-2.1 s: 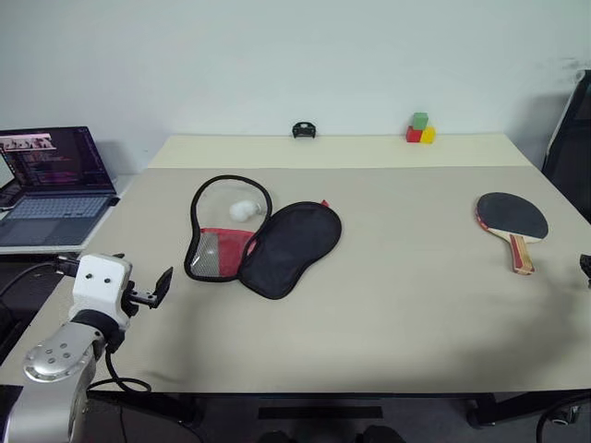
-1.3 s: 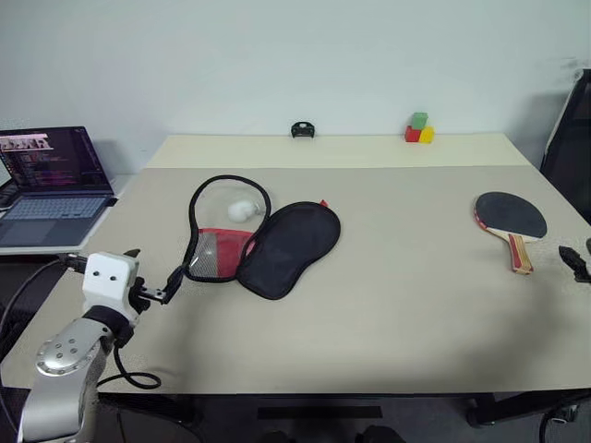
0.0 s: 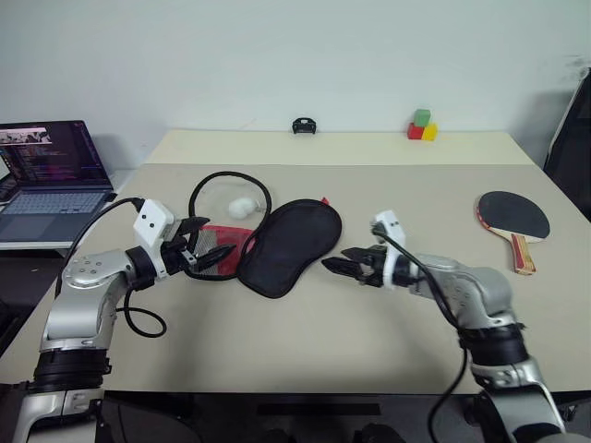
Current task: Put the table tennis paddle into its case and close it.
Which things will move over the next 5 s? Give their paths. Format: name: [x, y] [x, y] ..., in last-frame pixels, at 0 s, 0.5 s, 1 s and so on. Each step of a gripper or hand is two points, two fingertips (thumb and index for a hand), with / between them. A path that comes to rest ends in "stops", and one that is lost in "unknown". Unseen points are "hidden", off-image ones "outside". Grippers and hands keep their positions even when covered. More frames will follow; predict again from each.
red and black paddle case: [262, 239] [262, 239] [268, 235] [276, 231] [288, 229] [317, 237] [346, 232] [372, 227] [382, 229] stops
white plush zipper charm: [242, 210] [242, 210] [242, 210] [243, 209] [247, 207] [269, 207] [295, 207] [318, 207] [329, 208] stops
left gripper: [211, 219]/[236, 246] [211, 214]/[237, 240] [222, 213]/[247, 241] [235, 211]/[260, 241] [251, 209]/[274, 242] [275, 207]/[295, 242] [289, 208]/[306, 243] [301, 209]/[317, 245] [308, 209]/[324, 246] [314, 208]/[329, 246] [335, 202]/[351, 241]
right gripper: [321, 262]/[341, 251] [298, 275]/[319, 266] [295, 271]/[312, 262] [310, 261]/[320, 254] [329, 255]/[333, 250] [362, 259]/[366, 254] [393, 253]/[396, 248] [421, 248]/[423, 244] [433, 251]/[440, 245] [450, 242]/[471, 237] [473, 245]/[496, 234]

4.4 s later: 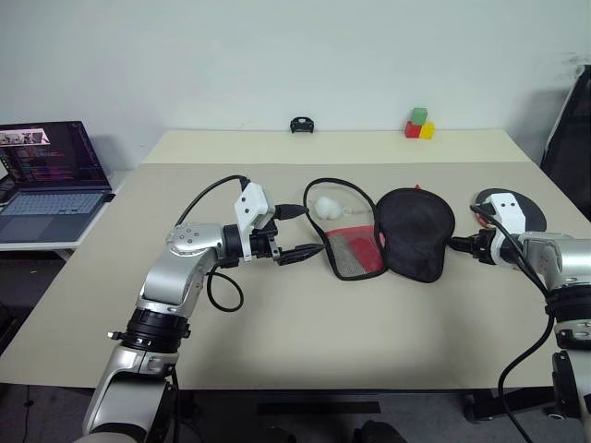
table tennis paddle: [512, 222] [510, 221] [508, 220] [511, 228] [515, 239] [518, 273] [515, 286] [513, 286] [507, 284] [513, 237] [428, 213]
left gripper: [309, 209]/[325, 246] [331, 203]/[346, 242] [352, 197]/[368, 237] [351, 202]/[366, 242] [349, 207]/[362, 246] [364, 223]/[375, 266] [369, 233]/[377, 279] [367, 233]/[374, 278] [346, 234]/[356, 274] [319, 227]/[332, 264] [318, 227]/[332, 264]
right gripper: [446, 242]/[466, 237] [468, 244]/[491, 235] [490, 246]/[515, 233] [502, 260]/[522, 249] [519, 277]/[534, 268] [524, 318]/[542, 308] [518, 330]/[540, 319] [511, 317]/[533, 311] [510, 317]/[526, 312] [513, 267]/[529, 262] [428, 239]/[440, 234]

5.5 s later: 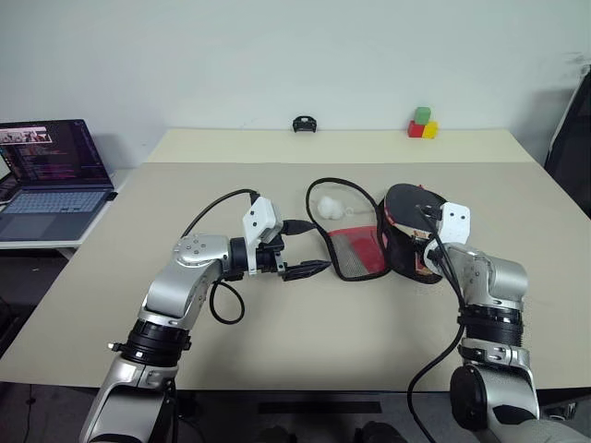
red and black paddle case: [382, 231] [382, 231] [382, 231] [382, 231] [382, 231] [382, 231] [382, 231] [382, 231] [382, 231] [389, 231] [416, 229]
left gripper: [317, 225]/[331, 263] [315, 225]/[329, 262] [313, 225]/[329, 262] [313, 225]/[328, 262] [313, 225]/[329, 262] [314, 225]/[330, 262] [296, 217]/[317, 248] [282, 221]/[303, 246] [291, 219]/[315, 240] [318, 219]/[340, 240] [380, 197]/[402, 220]
right gripper: [411, 243]/[424, 238] [407, 242]/[420, 237] [408, 246]/[421, 241] [409, 246]/[422, 242] [407, 248]/[424, 243] [392, 243]/[428, 233] [392, 240]/[426, 229] [427, 219]/[452, 201] [437, 215]/[460, 195] [444, 218]/[470, 199] [453, 223]/[481, 205]

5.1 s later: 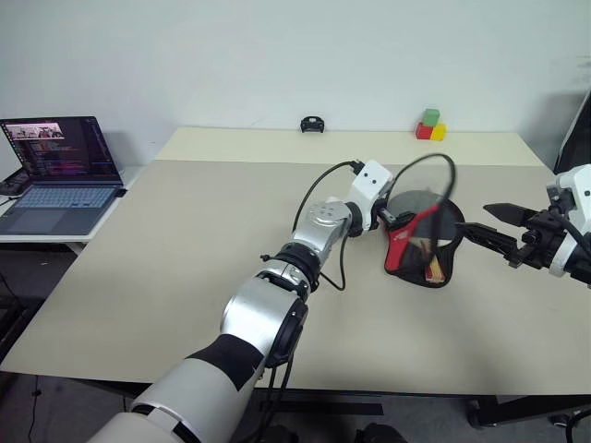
red and black paddle case: [422, 228] [423, 235] [423, 235] [419, 235] [410, 235] [402, 235] [375, 251] [355, 276] [357, 293] [358, 304] [360, 312]
table tennis paddle: [420, 227] [420, 227] [420, 227] [417, 227] [410, 228] [403, 228] [377, 244] [357, 268] [359, 284] [360, 294] [362, 301]
white plush zipper charm: [331, 209] [331, 209] [331, 209] [330, 209] [326, 209] [322, 209] [316, 211] [314, 215] [317, 224] [317, 231] [317, 235]
left gripper: [393, 192]/[416, 215] [362, 173]/[387, 195] [338, 178]/[359, 204] [322, 185]/[343, 214] [309, 205]/[327, 234] [295, 225]/[311, 254] [284, 255]/[295, 286] [281, 276]/[289, 310] [284, 279]/[292, 314] [286, 281]/[294, 317] [289, 282]/[295, 319]
right gripper: [454, 224]/[483, 207] [443, 227]/[471, 216] [439, 239]/[469, 232] [433, 248]/[460, 244] [423, 251]/[440, 245] [412, 253]/[420, 247] [387, 269]/[391, 263] [371, 292]/[375, 287] [374, 310]/[378, 305] [374, 322]/[378, 316] [378, 330]/[381, 324]

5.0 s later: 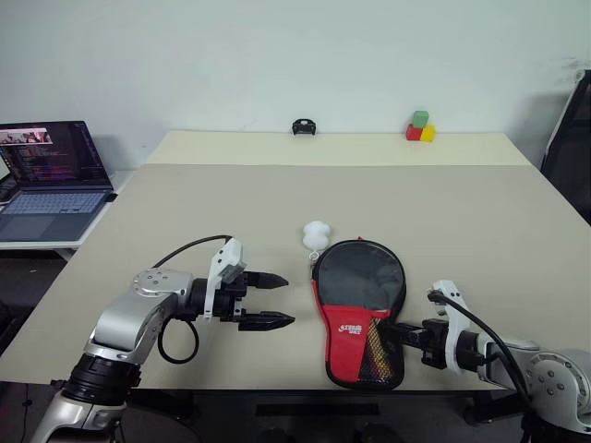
white plush zipper charm: [317, 235] [317, 235] [317, 235] [317, 235] [317, 235] [317, 235] [319, 236] [326, 236] [326, 233] [330, 224] [344, 216]
left gripper: [289, 282]/[295, 319] [289, 283]/[295, 320] [284, 273]/[297, 305] [277, 260]/[296, 286] [278, 245]/[300, 268] [302, 223]/[324, 242] [311, 226]/[332, 242] [319, 234]/[335, 244] [322, 233]/[330, 239] [327, 224]/[334, 230] [342, 216]/[348, 221]
right gripper: [378, 330]/[381, 324] [388, 328]/[404, 320] [372, 294]/[394, 276] [345, 279]/[366, 256] [329, 290]/[351, 264] [335, 294]/[357, 267] [331, 294]/[353, 267] [332, 293]/[354, 267] [335, 294]/[358, 268] [337, 299]/[359, 272] [336, 305]/[360, 281]

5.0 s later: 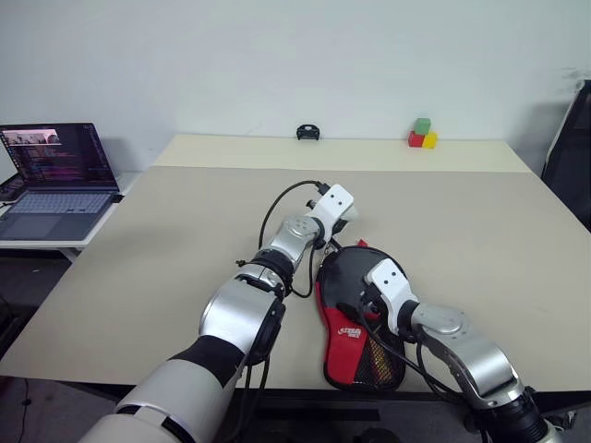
white plush zipper charm: [344, 216] [374, 210] [385, 223] [376, 236] [363, 231] [367, 231] [370, 231] stops
white VR controller: hidden [28, 202] [33, 226] [24, 238] hidden hidden hidden hidden hidden hidden hidden
left gripper: [342, 216]/[348, 221] [370, 211]/[376, 216] [377, 218]/[389, 231] [359, 218]/[379, 237] [327, 205]/[349, 226] [307, 233]/[322, 264] [342, 249]/[356, 286] [348, 258]/[364, 292] [355, 268]/[371, 298] [357, 273]/[375, 302] [358, 275]/[376, 303]
right gripper: [336, 305]/[360, 281] [342, 312]/[366, 291] [344, 315]/[368, 295] [341, 314]/[365, 293] [338, 313]/[362, 289] [359, 310]/[382, 284] [390, 274]/[414, 252] [377, 252]/[399, 238] [365, 231]/[383, 224] [356, 222]/[370, 218] [362, 226]/[369, 222]
human hand: outside [30, 173]/[63, 207] [39, 192]/[84, 225] [30, 206]/[78, 234] outside outside outside outside outside outside outside

